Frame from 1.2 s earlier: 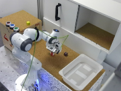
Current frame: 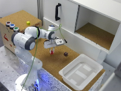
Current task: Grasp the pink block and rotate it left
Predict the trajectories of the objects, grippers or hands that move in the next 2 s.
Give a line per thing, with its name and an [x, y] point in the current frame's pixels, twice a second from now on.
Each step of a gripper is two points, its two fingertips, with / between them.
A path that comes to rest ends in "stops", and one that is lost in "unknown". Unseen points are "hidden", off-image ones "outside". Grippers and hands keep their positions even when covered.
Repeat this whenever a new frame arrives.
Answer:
gripper: [53, 49]/[51, 50] [54, 49]/[52, 50] [56, 48]/[51, 50] stops

